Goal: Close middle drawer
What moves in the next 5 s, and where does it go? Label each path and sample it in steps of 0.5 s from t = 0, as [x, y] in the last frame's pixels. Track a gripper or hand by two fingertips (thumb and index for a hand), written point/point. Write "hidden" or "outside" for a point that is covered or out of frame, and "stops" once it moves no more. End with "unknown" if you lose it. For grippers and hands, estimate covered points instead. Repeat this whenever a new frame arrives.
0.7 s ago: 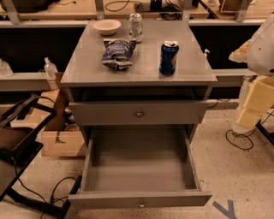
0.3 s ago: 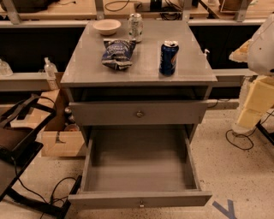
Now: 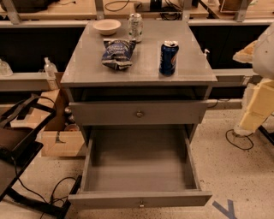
robot gripper: [233, 58]/[237, 132] [234, 80]/[234, 154] [232, 103]/[226, 174] [226, 130]/[217, 187] [214, 163]/[211, 189] [207, 184]/[208, 191] [205, 187]/[206, 194] [202, 195]/[203, 201] [196, 206]/[196, 211] [189, 211]/[190, 216] [181, 205]/[182, 210]

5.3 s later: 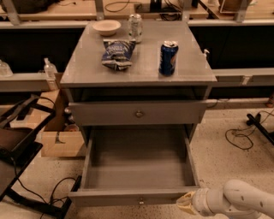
gray wooden drawer with knob: [140, 162] [140, 157] [140, 157] [140, 153] [140, 151] [139, 145] [139, 139] [139, 135] [140, 129] [139, 128] [139, 126]
robot gripper: [176, 201]/[177, 205] [175, 196]/[176, 201] [173, 195]/[174, 200] [169, 191]/[170, 195] [168, 187]/[169, 191] [167, 182]/[168, 186] [167, 177]/[168, 181] [165, 169]/[167, 173] [165, 163]/[167, 166] [165, 159]/[166, 163] [165, 155]/[166, 159]
human hand: outside outside outside outside outside outside [0, 199]/[3, 190] [1, 197]/[11, 184] outside outside outside

